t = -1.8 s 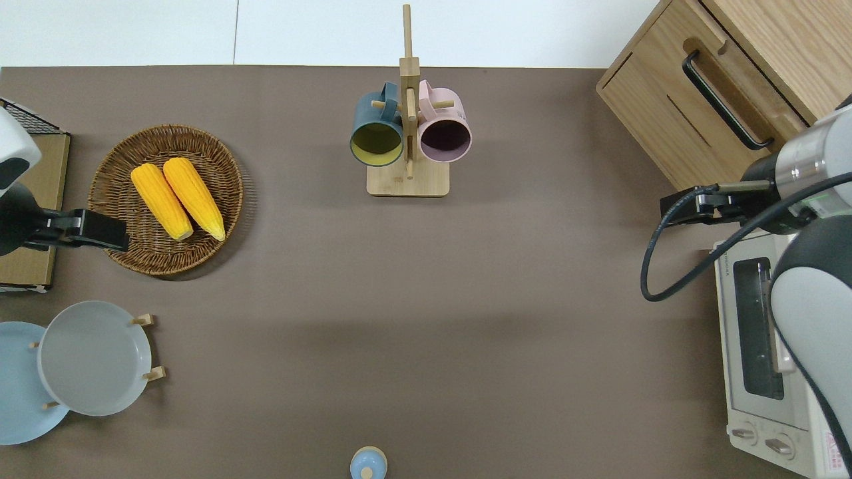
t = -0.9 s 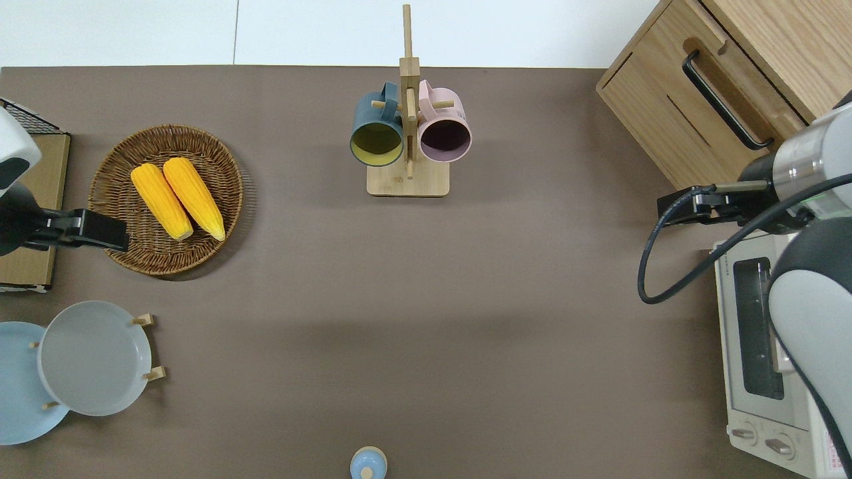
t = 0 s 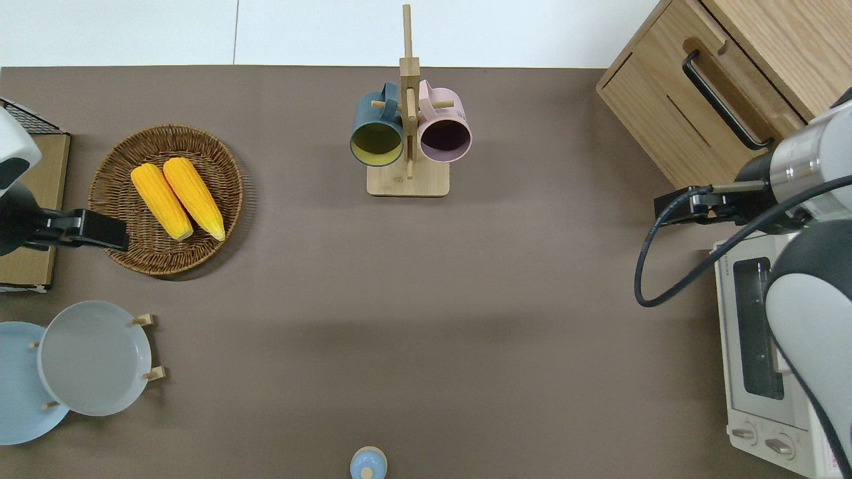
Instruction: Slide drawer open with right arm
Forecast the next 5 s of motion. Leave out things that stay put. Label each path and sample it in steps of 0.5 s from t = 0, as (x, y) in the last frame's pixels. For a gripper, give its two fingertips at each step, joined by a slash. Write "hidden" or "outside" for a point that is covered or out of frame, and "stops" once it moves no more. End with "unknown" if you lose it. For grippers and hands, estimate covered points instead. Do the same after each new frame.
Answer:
robot's right gripper: (734, 218)/(663, 220) (708, 221)/(636, 226) (700, 224)/(620, 236) (706, 213)/(622, 235) (705, 192)/(633, 218) (707, 166)/(648, 195) (716, 136)/(666, 169) (725, 109)/(679, 141) (719, 96)/(681, 127) (731, 78)/(695, 111) (737, 73)/(701, 106)

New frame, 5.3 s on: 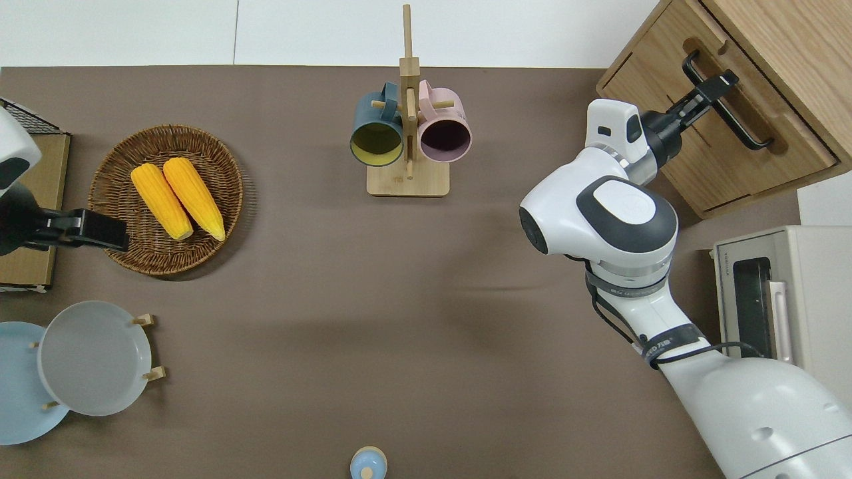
wooden drawer with black handle: (817, 43) (819, 41) (812, 46) (787, 63) (751, 87) (711, 114) (683, 134) (678, 138) stops
robot's right gripper: (734, 74)/(711, 93) (728, 76)/(718, 85) (723, 80)/(715, 87) (697, 99)/(690, 105) (657, 128)/(651, 134) (618, 155)/(612, 160) (585, 182)/(581, 186) (585, 182)/(580, 188) (573, 180)/(554, 199) (572, 182)/(549, 200) (558, 198)/(525, 215)

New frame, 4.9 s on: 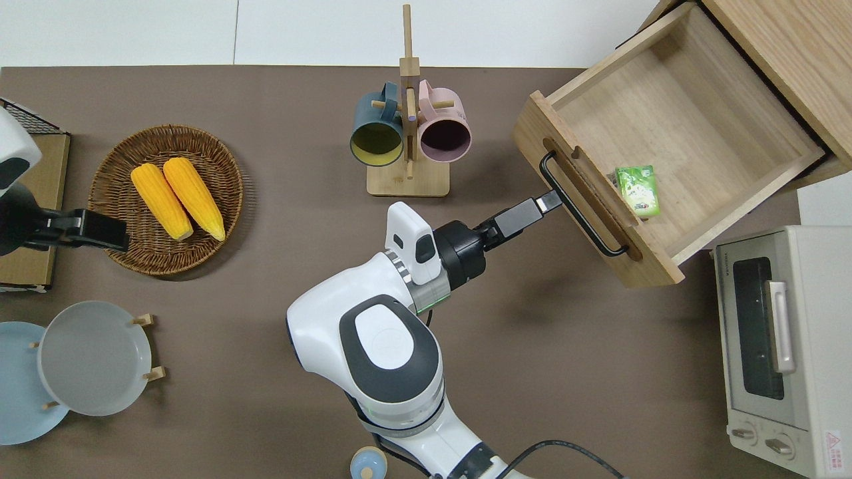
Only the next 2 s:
robot's right gripper: (558, 197)/(527, 214) (557, 211)/(507, 227) (639, 227)/(558, 232) (789, 227)/(704, 225) (799, 230)/(728, 221)

